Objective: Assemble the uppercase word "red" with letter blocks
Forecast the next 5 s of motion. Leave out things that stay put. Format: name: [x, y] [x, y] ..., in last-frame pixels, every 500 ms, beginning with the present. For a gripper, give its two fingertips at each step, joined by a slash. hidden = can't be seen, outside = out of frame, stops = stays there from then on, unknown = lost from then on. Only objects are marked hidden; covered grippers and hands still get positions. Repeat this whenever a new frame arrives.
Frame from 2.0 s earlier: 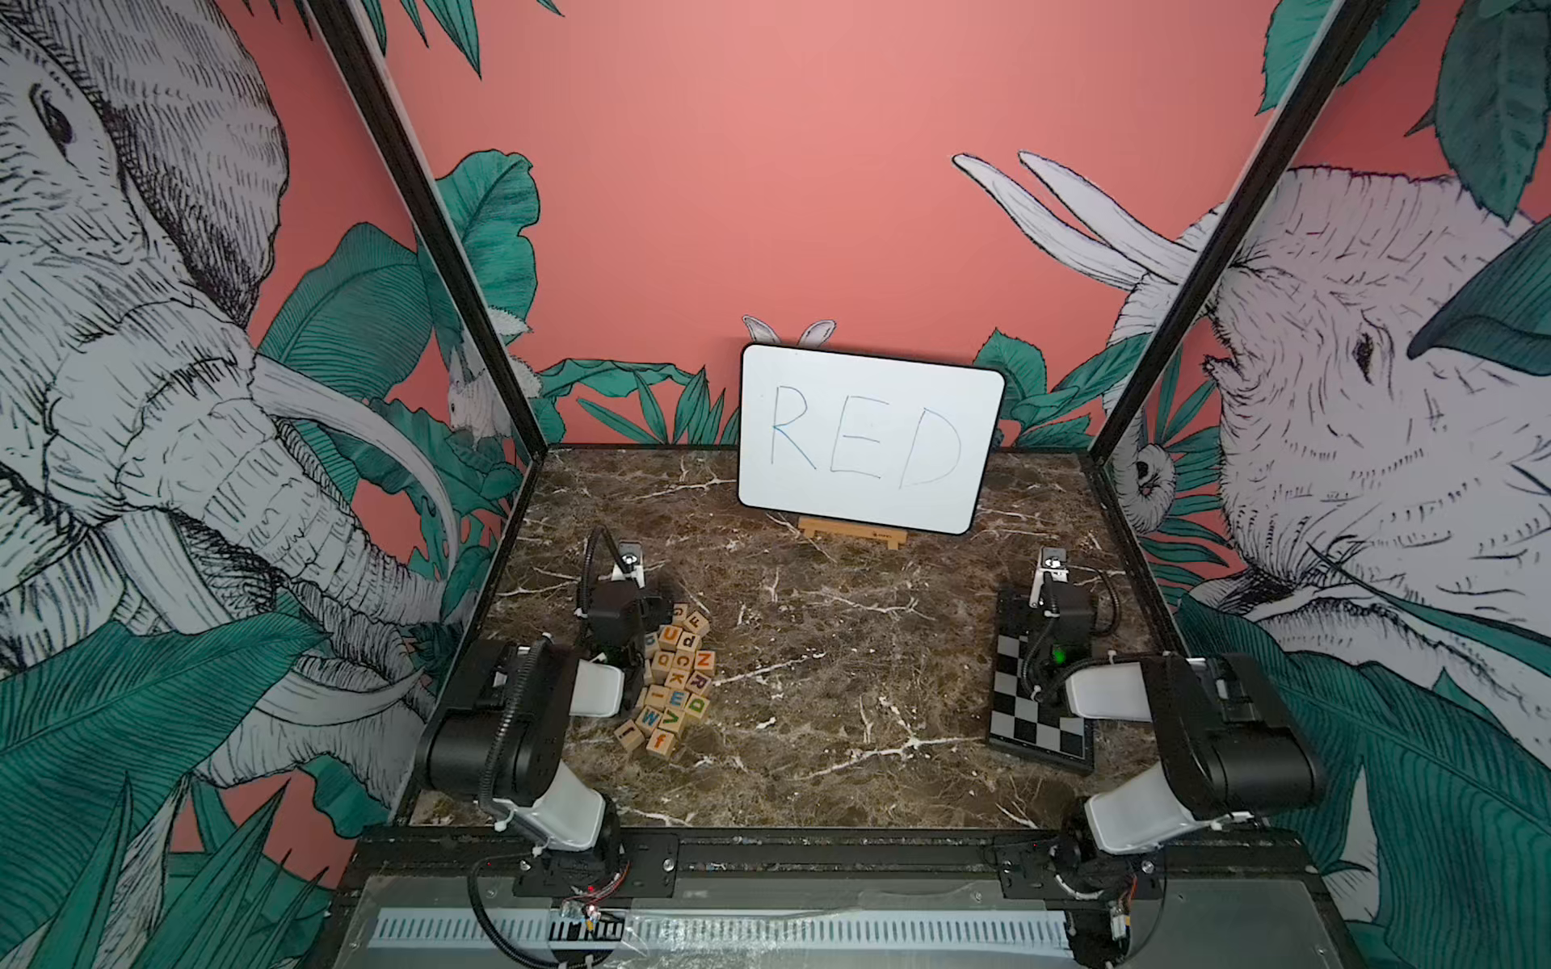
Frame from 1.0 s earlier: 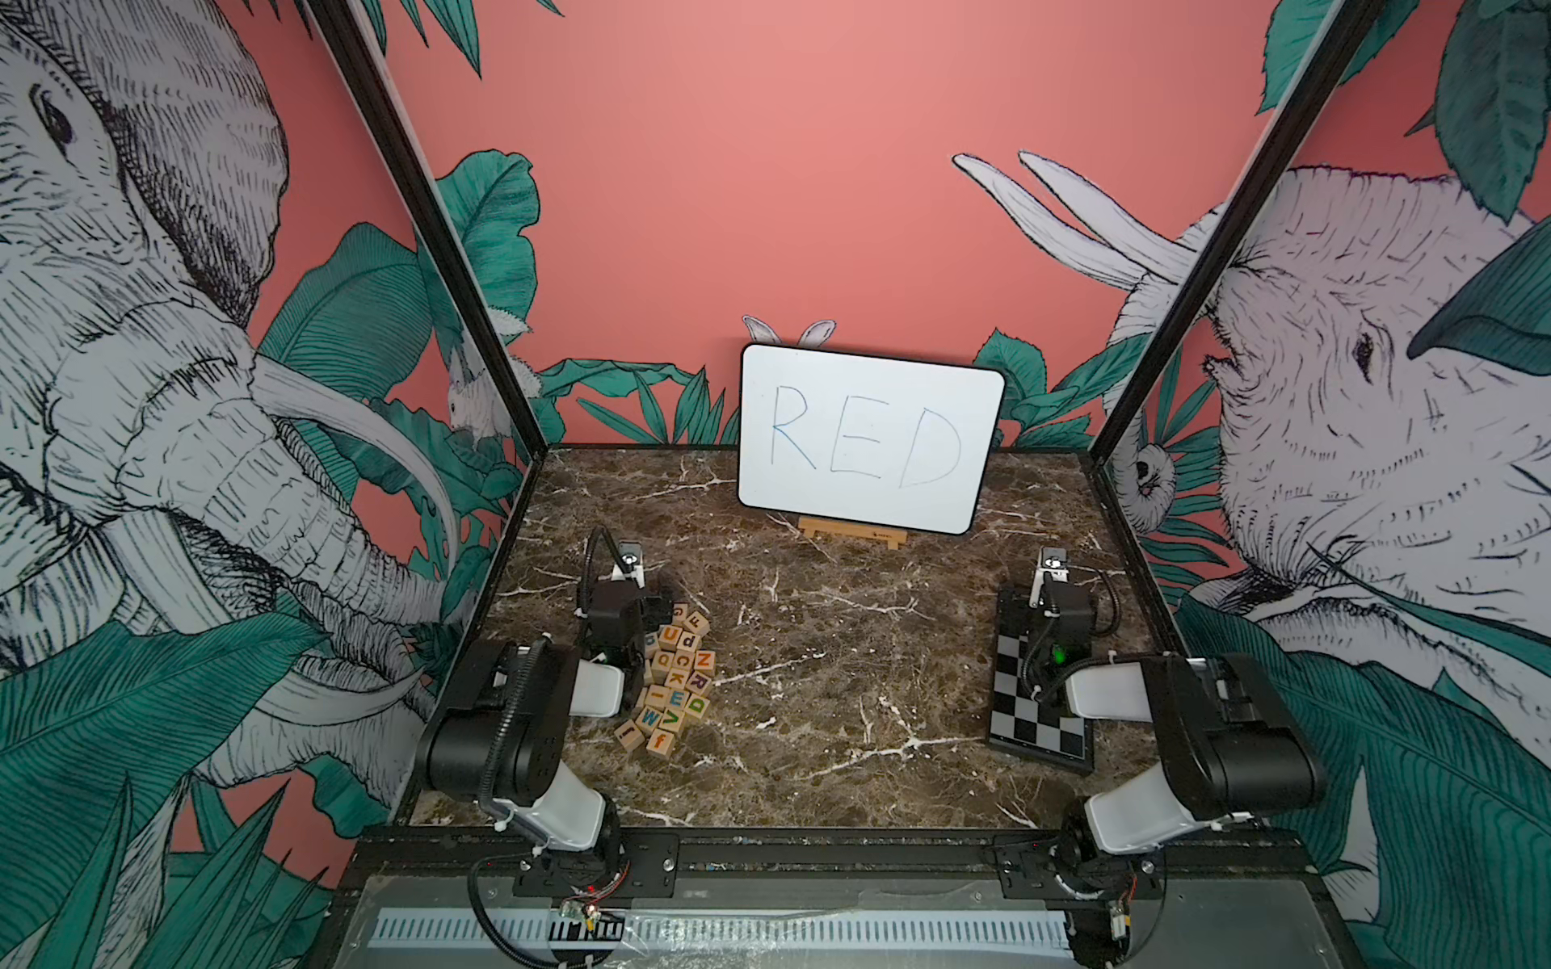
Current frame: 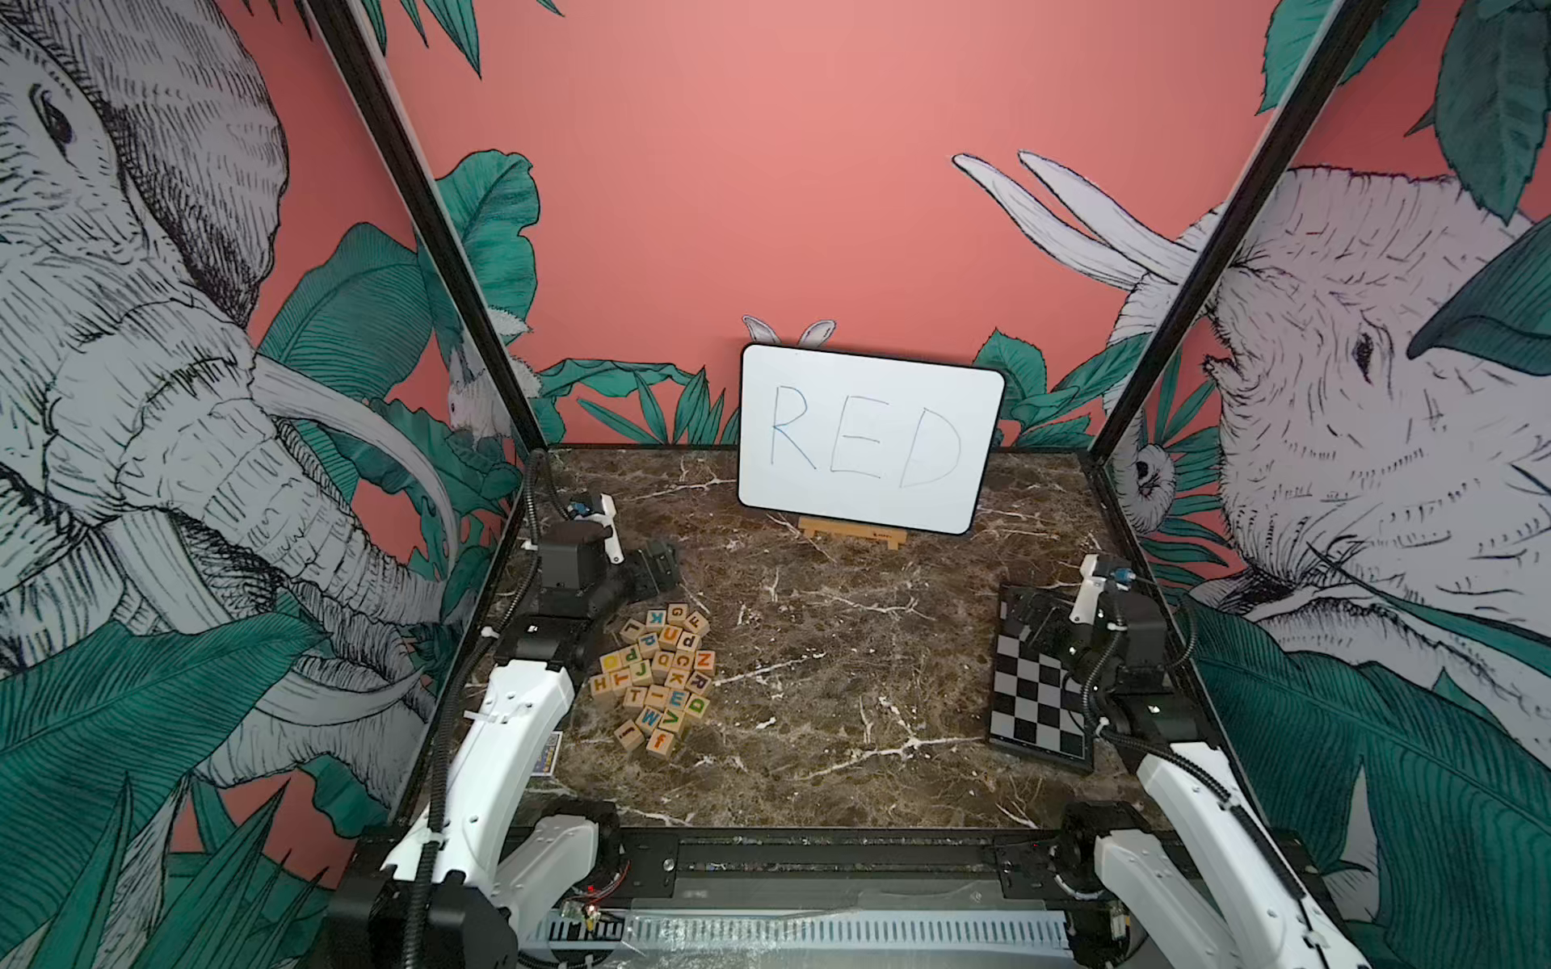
left gripper: [603, 555]/[671, 547] [659, 659]/[713, 664] [673, 693]/[717, 698] [677, 695]/[720, 700] [681, 695]/[722, 698] [691, 698]/[732, 703] [676, 698]/[715, 700] [679, 700]/[717, 703] stops
right gripper: [1020, 635]/[1052, 608] [979, 647]/[984, 618] [941, 674]/[934, 643] stops

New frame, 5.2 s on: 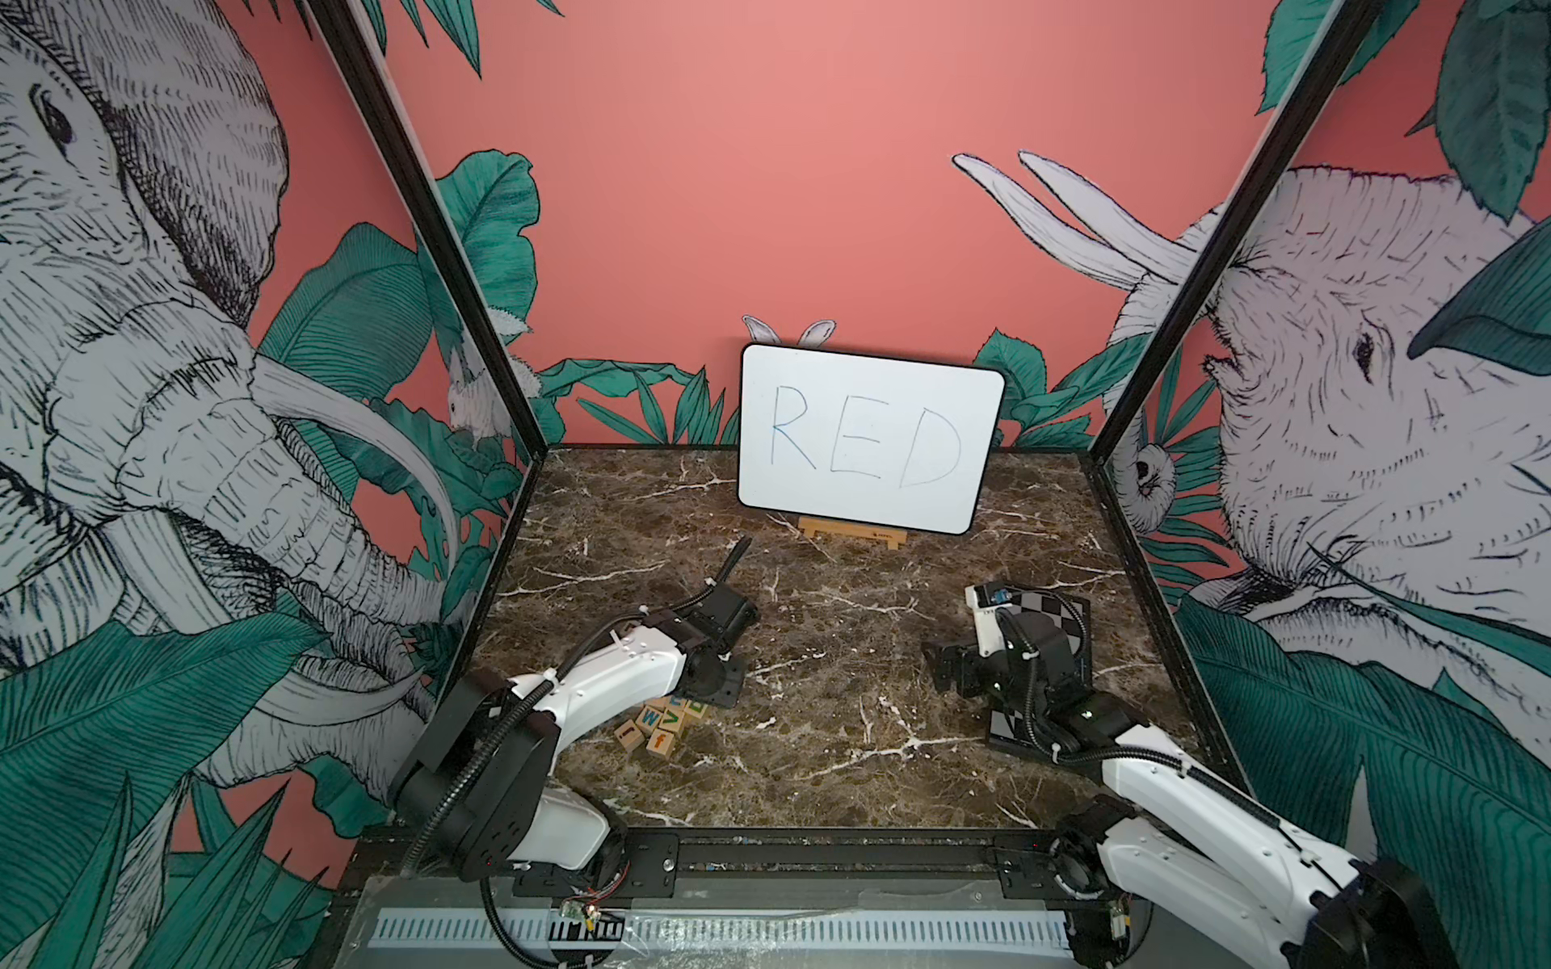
left gripper: [686, 695]/[729, 705] [686, 695]/[729, 704] [686, 693]/[729, 703] [686, 693]/[729, 703] [703, 681]/[738, 691] [721, 669]/[748, 679] [750, 647]/[772, 657] [763, 640]/[785, 648] [772, 635]/[794, 642] [769, 627]/[792, 634] [764, 624]/[795, 632]

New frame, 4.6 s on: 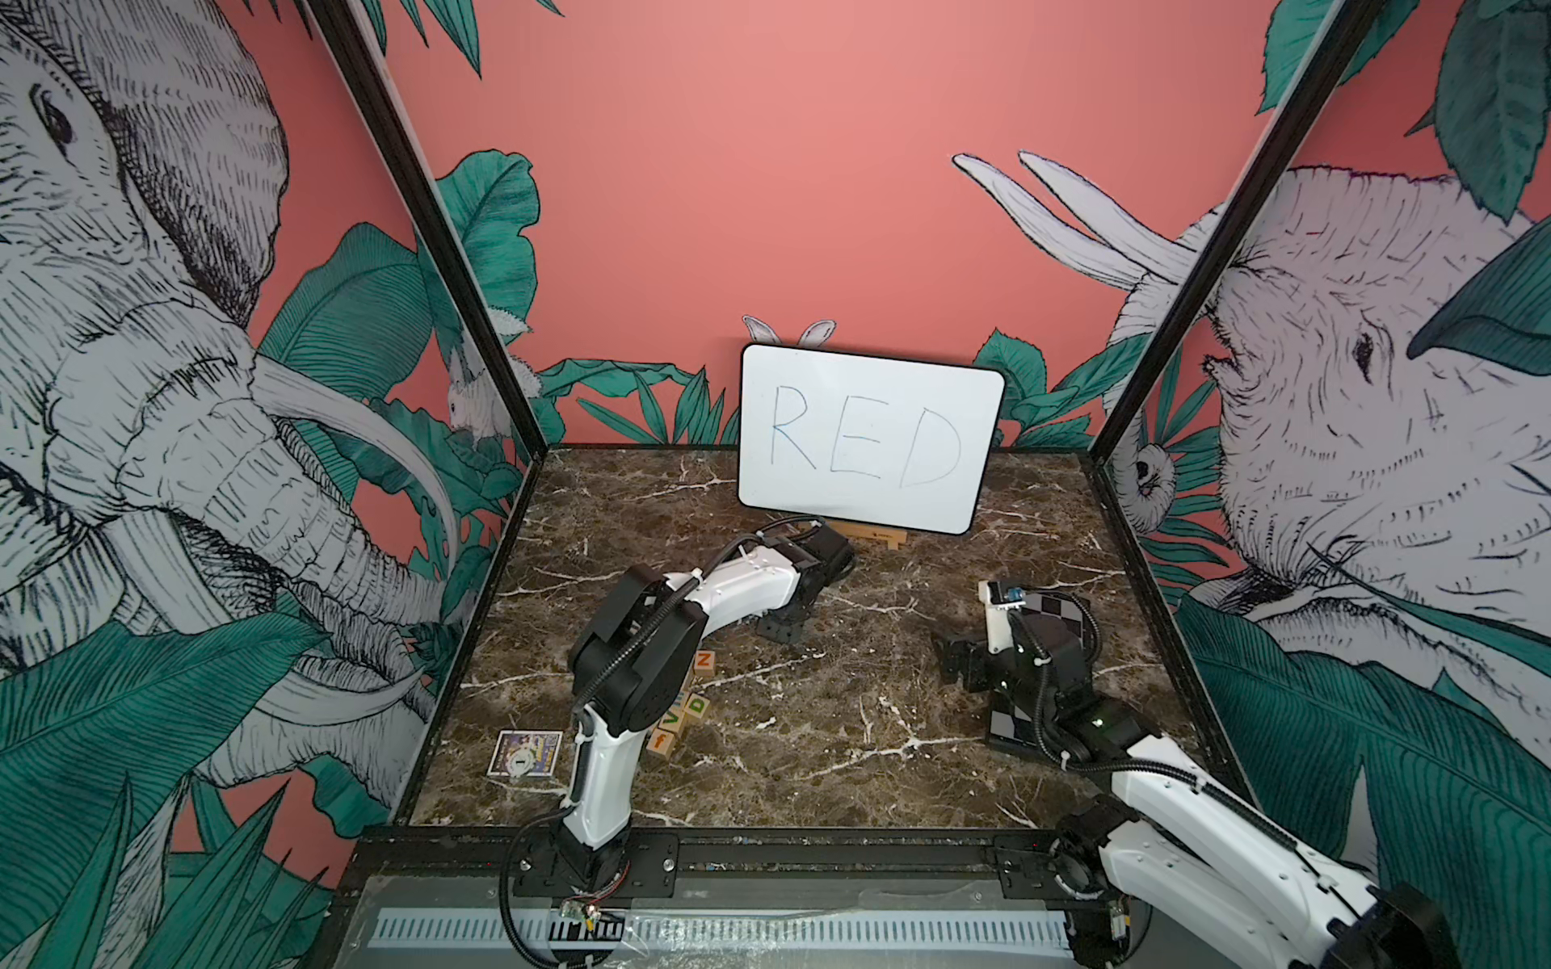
left gripper: [768, 625]/[792, 632] [763, 623]/[796, 632] [745, 624]/[783, 635] [705, 667]/[748, 676] [684, 698]/[730, 706] [676, 702]/[721, 710] [650, 698]/[691, 710] stops

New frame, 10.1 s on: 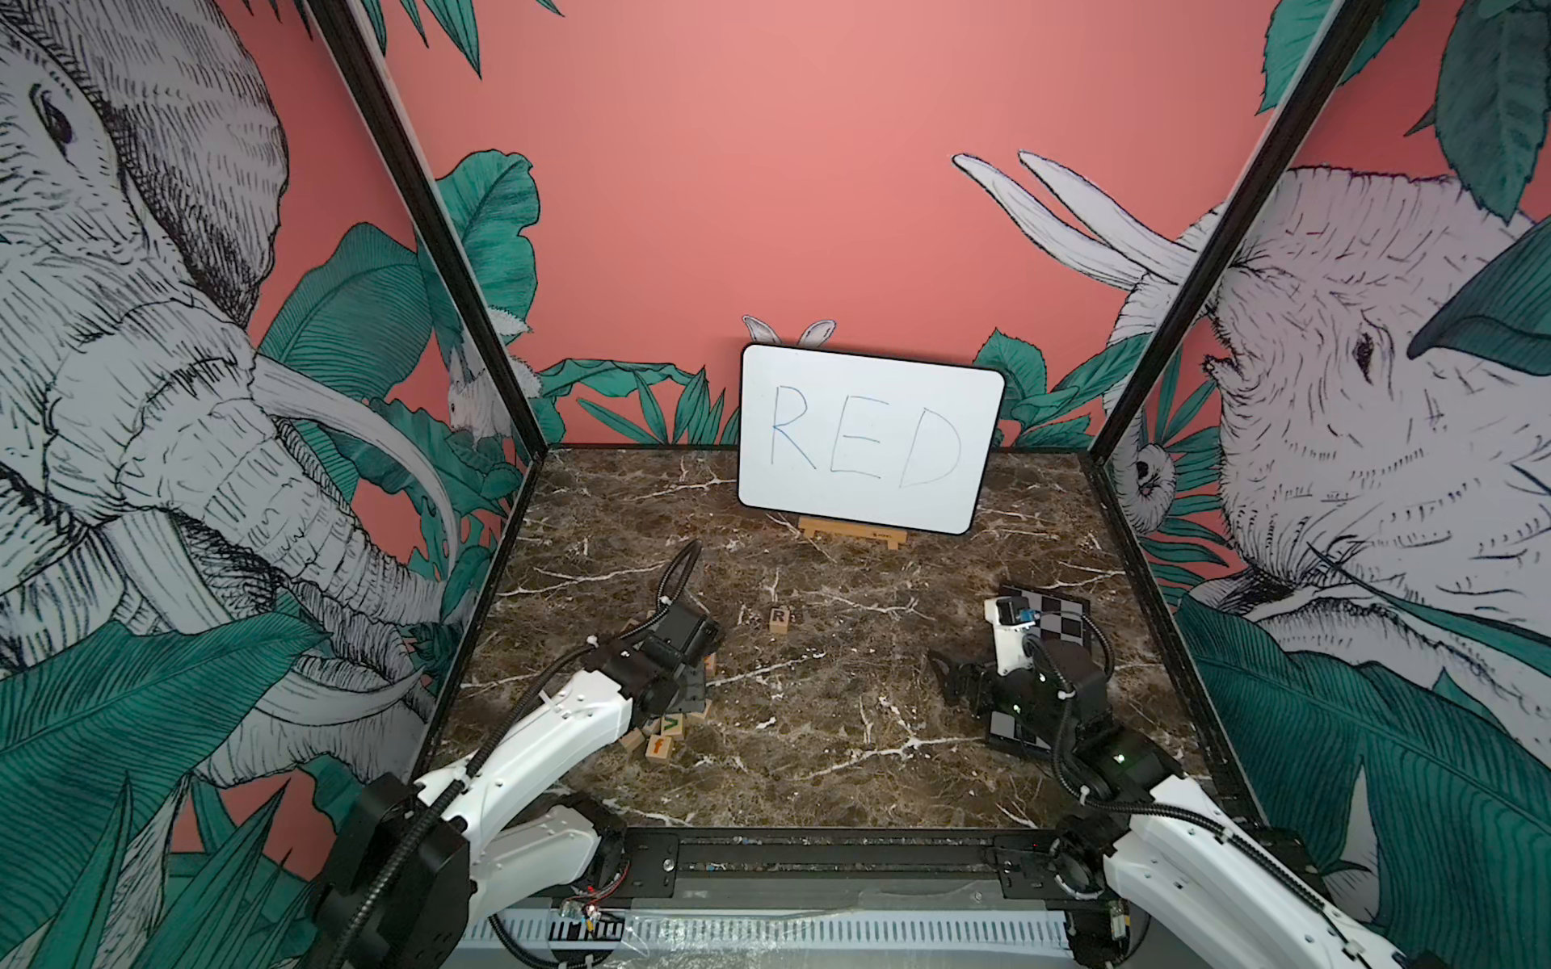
left gripper: [671, 695]/[695, 703] [708, 696]/[733, 700] [755, 698]/[779, 702] [803, 662]/[827, 667] [814, 645]/[835, 652] [804, 639]/[826, 646] [802, 637]/[824, 645] stops
right gripper: [940, 688]/[931, 652] [928, 703]/[911, 664] [921, 712]/[902, 673] [928, 703]/[911, 661] stops

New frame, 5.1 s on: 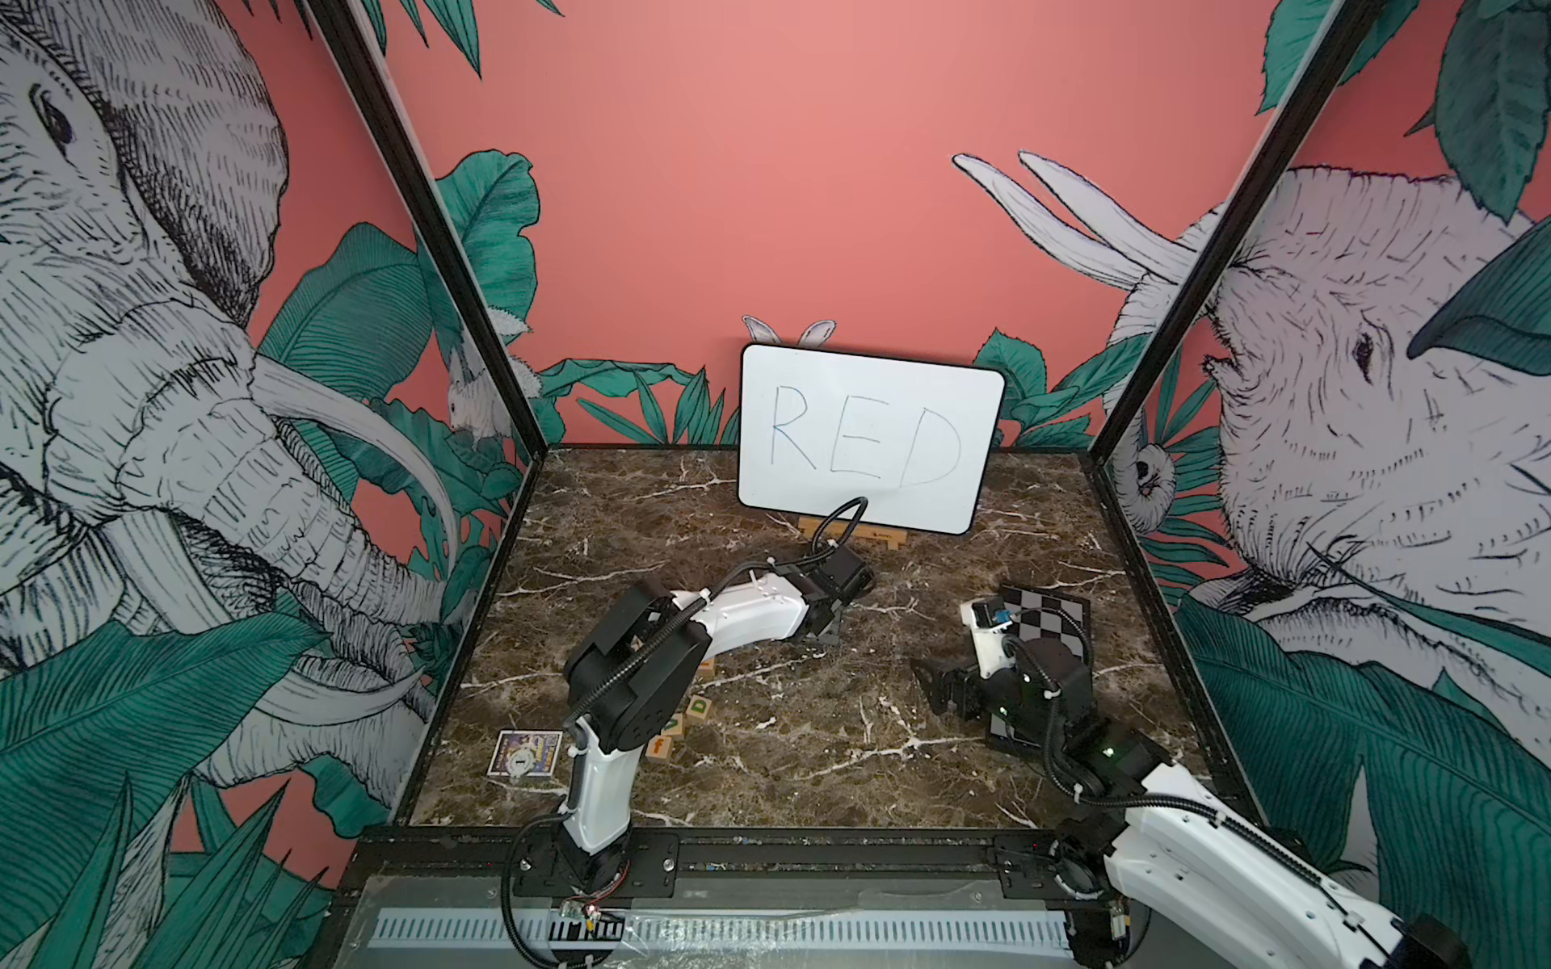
left gripper: [797, 627]/[822, 635] [797, 627]/[822, 635] [796, 627]/[823, 635] [788, 627]/[822, 636] [765, 635]/[799, 643] [717, 678]/[750, 687] [682, 705]/[715, 716] [676, 708]/[705, 723] stops

